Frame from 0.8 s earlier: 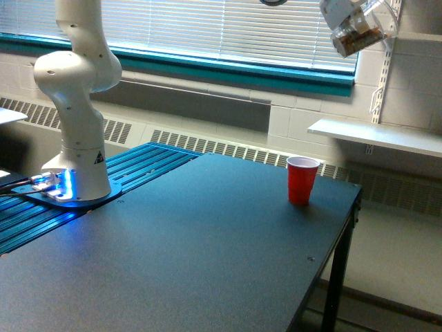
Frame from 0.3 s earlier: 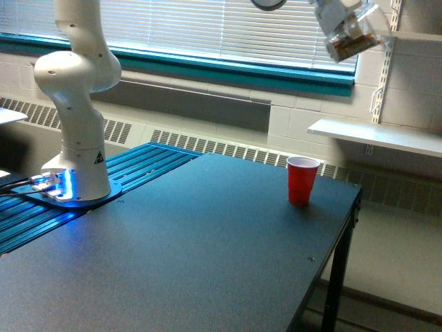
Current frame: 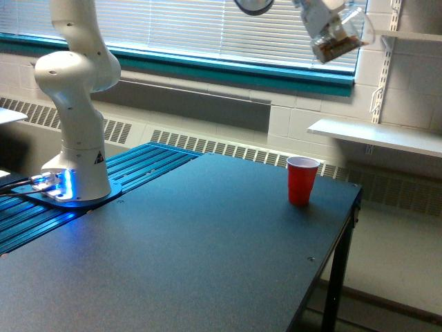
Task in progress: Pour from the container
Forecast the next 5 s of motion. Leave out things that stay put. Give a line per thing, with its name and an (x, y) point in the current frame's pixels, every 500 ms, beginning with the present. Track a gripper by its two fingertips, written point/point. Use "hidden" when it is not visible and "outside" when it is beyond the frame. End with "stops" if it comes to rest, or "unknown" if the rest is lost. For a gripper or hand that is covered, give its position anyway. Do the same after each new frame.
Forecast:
clear plastic cup: (342, 35) (318, 48) (298, 66) (293, 83) (289, 98) (284, 108) (278, 118) (274, 122) (273, 127) (277, 128) (280, 129)
gripper: (341, 43)/(340, 43) (316, 55)/(315, 55) (294, 73)/(293, 74) (290, 87)/(288, 87) (285, 104)/(284, 105) (282, 116)/(281, 117) (276, 123)/(274, 123) (271, 127)/(270, 127) (270, 131)/(268, 131) (273, 133)/(271, 133) (276, 133)/(275, 133)

